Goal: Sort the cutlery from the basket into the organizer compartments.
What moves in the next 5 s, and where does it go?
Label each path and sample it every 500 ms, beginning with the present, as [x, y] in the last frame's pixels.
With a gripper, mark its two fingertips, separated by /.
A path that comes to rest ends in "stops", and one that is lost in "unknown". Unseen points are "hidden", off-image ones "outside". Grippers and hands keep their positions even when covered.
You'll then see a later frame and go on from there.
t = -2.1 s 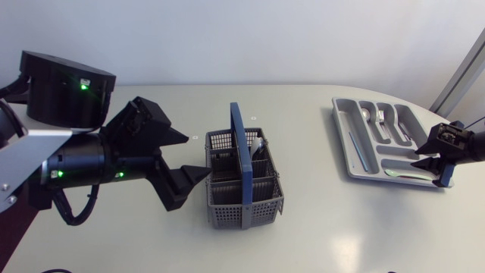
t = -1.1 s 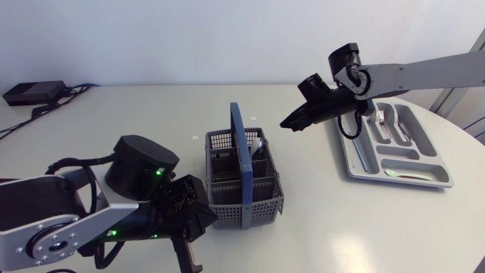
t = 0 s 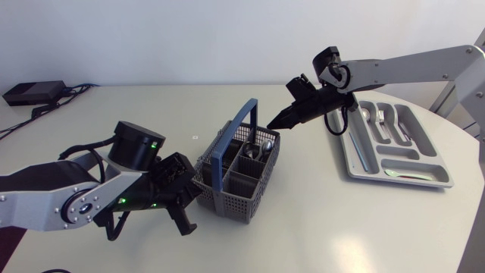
grey cutlery basket with blue handle: [237, 166] [239, 167] [241, 165] [241, 165] [241, 165] [241, 165] [241, 165] [241, 165] [245, 164] stops
small metal spoon: [264, 152] [268, 157] [262, 171] [262, 172] [261, 172] [261, 172] [261, 172] [261, 172] hidden [254, 164] [271, 152]
white plastic spoon: [260, 155] [264, 159] [258, 174] [258, 175] [258, 175] [258, 175] [258, 175] [258, 175] hidden [252, 168] [251, 170]
round-bowled metal spoon: [252, 155] [257, 159] [255, 165] [255, 165] [255, 165] [255, 165] [255, 165] [255, 165] [254, 165] hidden hidden
robot's left gripper: [201, 197]/[201, 197] [198, 187]/[198, 187] [193, 163]/[193, 163] [179, 151]/[180, 151] [183, 154]/[185, 158] [192, 162]/[195, 166] [198, 171]/[200, 176] [198, 174]/[200, 179] [197, 177]/[200, 182] [199, 179]/[201, 183] [200, 181]/[202, 186]
robot's right gripper: [267, 129]/[267, 129] [275, 147]/[275, 147] [285, 164]/[285, 164] [296, 157]/[297, 156] [287, 159]/[291, 153] [266, 169]/[273, 163] [260, 172]/[267, 166] [256, 177]/[262, 172] [250, 175]/[251, 174] [252, 169]/[252, 169] [252, 154]/[252, 154]

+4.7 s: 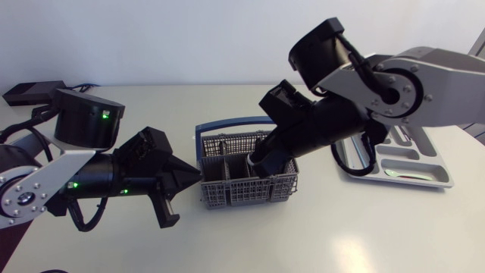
small metal spoon: [254, 164] [282, 144] [311, 124] [396, 149] [414, 161] [416, 171] [412, 176] hidden hidden hidden hidden
robot's left gripper: [200, 180]/[202, 185] [200, 181]/[202, 186] [202, 182]/[204, 187] [204, 184]/[206, 189] [207, 188]/[209, 193] [208, 188]/[210, 193] [208, 188]/[210, 193] [225, 188]/[227, 193] [231, 189]/[234, 194] [239, 173]/[242, 179] [242, 176]/[248, 180]
robot's right gripper: [252, 161]/[252, 161] [256, 146]/[256, 146] [315, 114]/[315, 114] [389, 142]/[389, 142] [413, 156]/[413, 156] [404, 166]/[408, 166] [386, 148]/[401, 146] [338, 159]/[352, 152] [292, 166]/[305, 155] [284, 170]/[297, 158] [290, 171]/[304, 159]

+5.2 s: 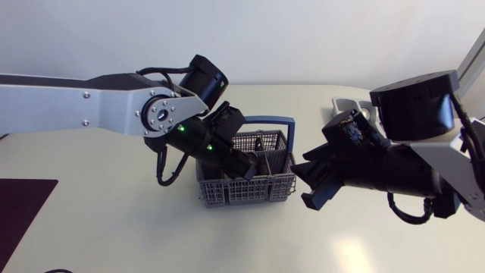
white plastic spoon: hidden hidden hidden hidden hidden [250, 160] [252, 163] [253, 165] [263, 182] [268, 186] [279, 190]
robot's left gripper: [243, 175]/[249, 179] [242, 174]/[248, 178] [243, 169]/[250, 174] [248, 176]/[250, 178] [247, 178]/[247, 178] [247, 157]/[247, 157] [242, 156]/[242, 156] [241, 167]/[241, 167] [253, 190]/[253, 190] [259, 188]/[259, 188] [256, 165]/[263, 183]
robot's right gripper: [291, 171]/[304, 158] [293, 173]/[306, 161] [293, 175]/[307, 163] [294, 175]/[307, 163] [294, 177]/[307, 164] [294, 177]/[307, 165] [289, 174]/[301, 159] [280, 175]/[291, 154] [267, 200]/[278, 172] [265, 201]/[269, 188] [271, 201]/[271, 201]

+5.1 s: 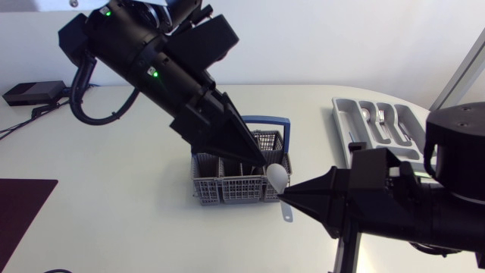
white plastic spoon: [281, 190] [346, 169] [390, 166] [413, 158] [420, 161] [410, 171] [405, 175] stops
robot's left gripper: [254, 152]/[262, 173] [241, 140]/[254, 172] [245, 141]/[256, 176] [247, 152]/[254, 189] [249, 167]/[253, 204] [249, 165]/[251, 204] [252, 159]/[252, 195] [256, 160]/[255, 178] [259, 160]/[256, 172] [255, 160]/[251, 171] [261, 155]/[256, 166]
robot's right gripper: [279, 196]/[279, 196] [345, 172]/[345, 172] [387, 167]/[388, 167] [417, 152]/[417, 152] [418, 167]/[418, 166] [411, 178]/[416, 170] [408, 181]/[418, 164] [397, 189]/[408, 170] [388, 193]/[398, 173] [378, 196]/[388, 175] [377, 196]/[388, 175]

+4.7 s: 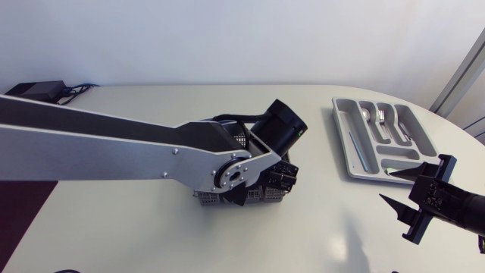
grey cutlery basket with blue handle: [241, 162] [241, 162] [241, 162] [237, 166] [236, 169] [235, 171] stops
round-bowled metal spoon: hidden hidden hidden hidden hidden hidden hidden hidden [296, 134] [318, 149] [322, 156]
robot's left gripper: [259, 158]/[254, 168] [259, 156]/[254, 166] [251, 158]/[247, 165] [243, 167]/[240, 172] [238, 171]/[237, 172] [235, 172]/[235, 172] [245, 155]/[245, 155] [244, 120]/[244, 120] [282, 138]/[282, 138] [298, 139]/[298, 139] [299, 144]/[299, 144]
robot's right gripper: [378, 196]/[388, 175] [378, 196]/[388, 174] [378, 195]/[389, 174] [379, 195]/[390, 173] [379, 194]/[390, 173] [379, 195]/[390, 174] [374, 191]/[387, 168] [365, 175]/[383, 152] [347, 167]/[367, 142] [325, 165]/[344, 140] [313, 157]/[324, 141]

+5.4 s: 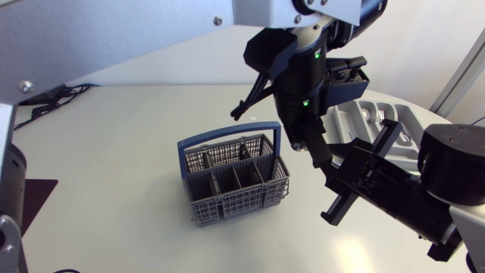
round-bowled metal spoon: [321, 157] [321, 155] [324, 159] [358, 161] [397, 154] [408, 159] [411, 167] [413, 173] [414, 174] hidden hidden
robot's left gripper: [298, 146]/[298, 146] [298, 146]/[298, 146] [288, 116]/[303, 150] [261, 70]/[291, 103] [216, 74]/[247, 104] [187, 88]/[219, 116] [166, 97]/[198, 123] [157, 113]/[188, 139] [156, 118]/[187, 141] [143, 125]/[170, 153] [163, 176]/[170, 185]
robot's right gripper: [311, 153]/[315, 147] [313, 153]/[314, 151] [322, 160]/[322, 160] [355, 164]/[355, 164] [396, 155]/[396, 155] [414, 165]/[414, 165] [413, 171]/[413, 171] [410, 177]/[413, 171] [393, 158]/[400, 146] [345, 164]/[351, 151] [307, 165]/[313, 155]

